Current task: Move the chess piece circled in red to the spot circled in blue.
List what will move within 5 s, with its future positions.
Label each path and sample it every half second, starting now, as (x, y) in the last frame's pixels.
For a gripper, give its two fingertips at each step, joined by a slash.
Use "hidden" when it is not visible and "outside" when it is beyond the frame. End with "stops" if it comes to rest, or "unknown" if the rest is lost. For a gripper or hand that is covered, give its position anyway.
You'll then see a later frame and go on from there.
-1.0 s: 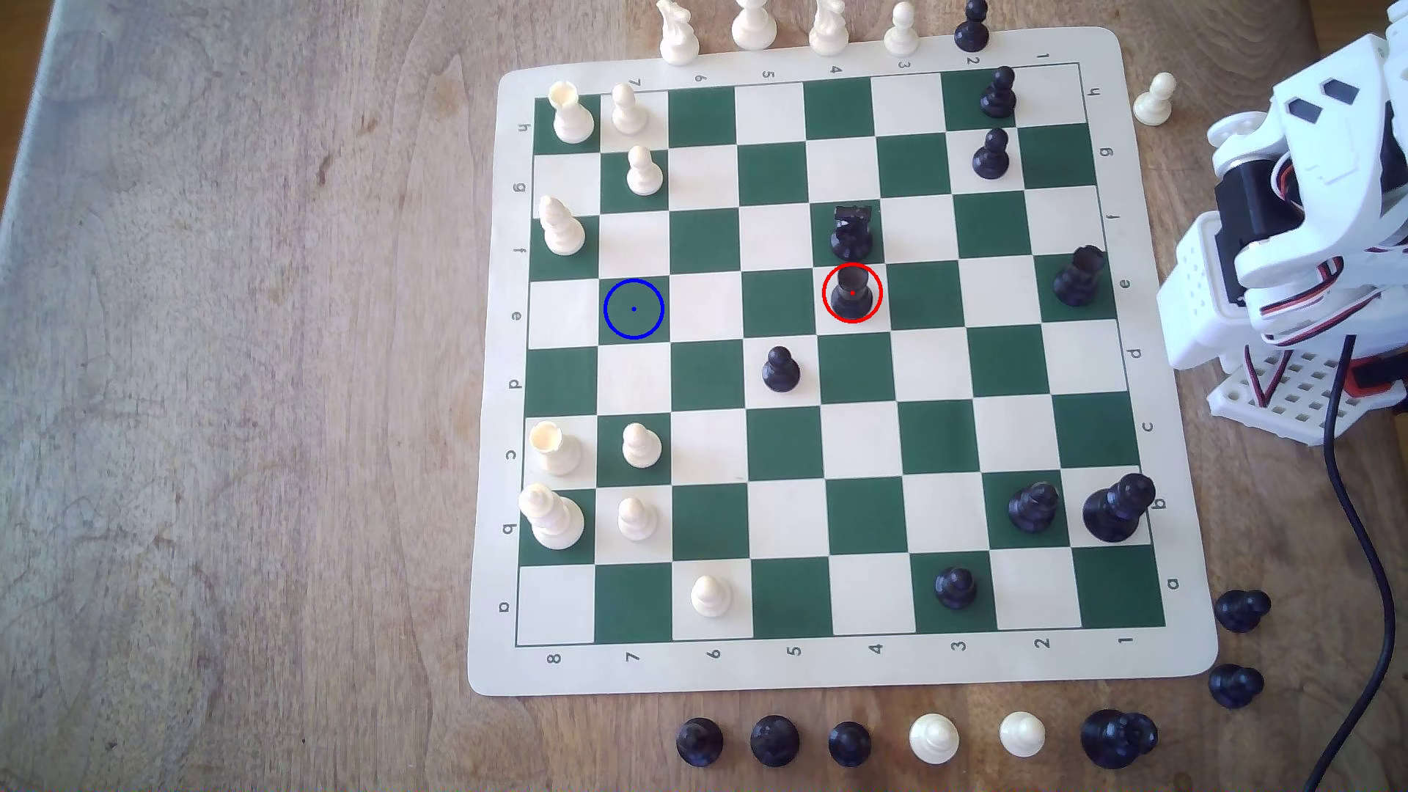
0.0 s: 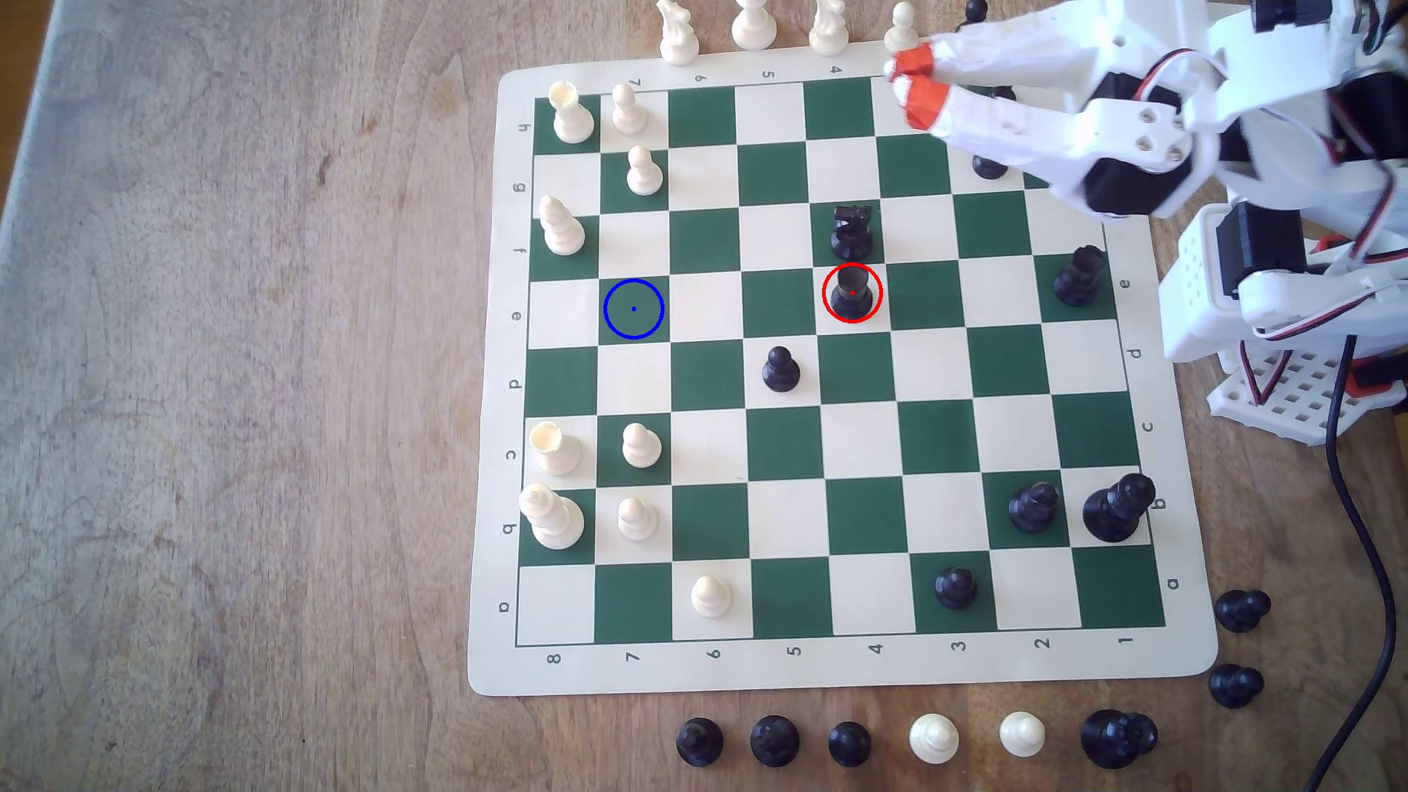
black rook: (851, 293) (851, 293) (851, 293) (851, 293) (851, 293) (851, 293) (851, 293) (851, 293) (851, 293) (843, 271) (763, 247)
gripper: (888, 121)/(888, 120) (903, 181)/(902, 174) (919, 205)/(919, 200) (876, 225)/(883, 196) (857, 255)/(868, 226) (845, 285)/(853, 262) (840, 292)/(848, 266) (831, 295)/(840, 269) (826, 295)/(832, 278) (836, 268)/(842, 251) (741, 240)/(747, 222)

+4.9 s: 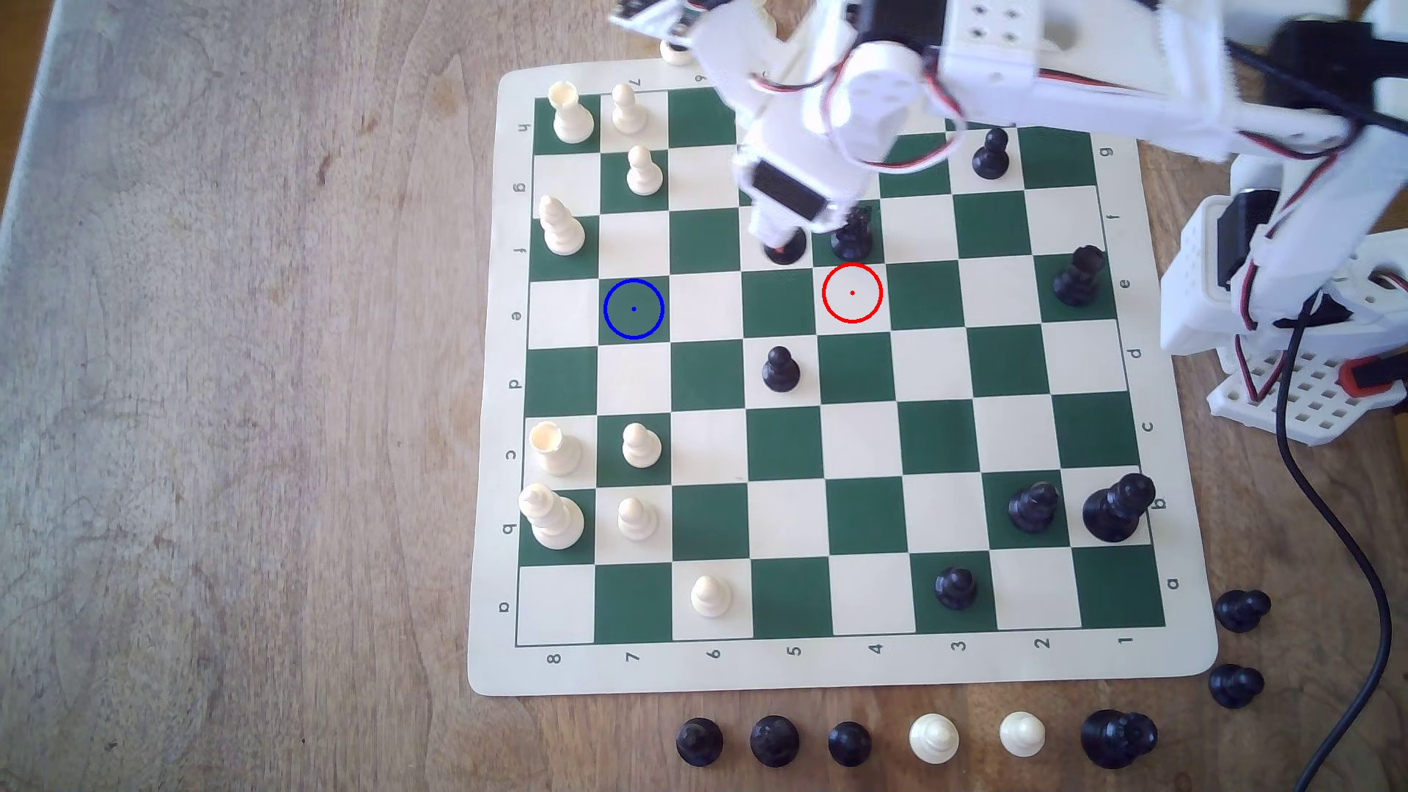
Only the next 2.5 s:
black rook: (783, 238) (684, 284) (651, 298) (637, 306) stops
gripper: (771, 237)/(777, 218) (667, 288)/(672, 270) (621, 300)/(626, 283) (615, 309)/(620, 293) (618, 312)/(622, 296) (623, 318)/(633, 283)

